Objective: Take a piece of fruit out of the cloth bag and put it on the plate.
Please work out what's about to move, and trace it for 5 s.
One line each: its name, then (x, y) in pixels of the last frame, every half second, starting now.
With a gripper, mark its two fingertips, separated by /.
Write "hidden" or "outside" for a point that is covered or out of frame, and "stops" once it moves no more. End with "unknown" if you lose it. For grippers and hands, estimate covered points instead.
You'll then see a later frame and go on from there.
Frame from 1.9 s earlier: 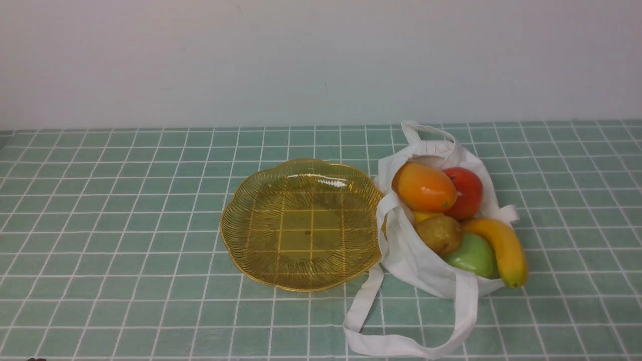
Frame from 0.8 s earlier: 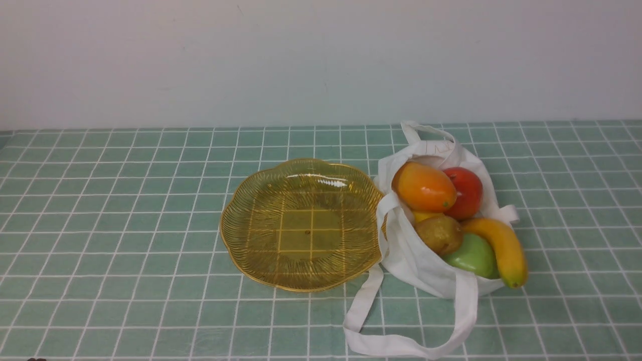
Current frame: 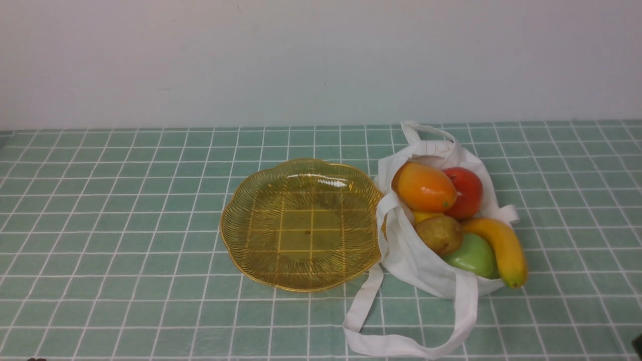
yellow banana: (499, 241) (499, 241) (499, 241) (499, 241) (499, 241) (501, 241) (519, 235) (546, 223) (572, 211) (473, 196) (349, 179)
robot's right gripper: outside outside (635, 294)/(637, 295) (530, 222)/(571, 230) (495, 239)/(538, 248) (499, 245)/(524, 251) (511, 231)/(538, 236) (572, 232)/(604, 231) (617, 224)/outside (495, 197)/(516, 204) (364, 179)/(384, 178)

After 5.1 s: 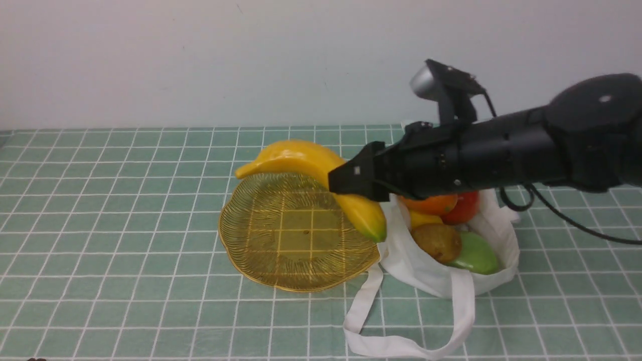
yellow banana: (324, 175) (302, 188) (325, 195) (306, 220) stops
orange mango: (425, 188) (427, 189) (449, 190) (437, 188) stops
robot's right gripper: (339, 180)/(359, 179) (306, 193)/(327, 190) (311, 177)/(350, 168) (298, 103)/(332, 92) (615, 110)/(615, 110) outside outside outside outside outside outside

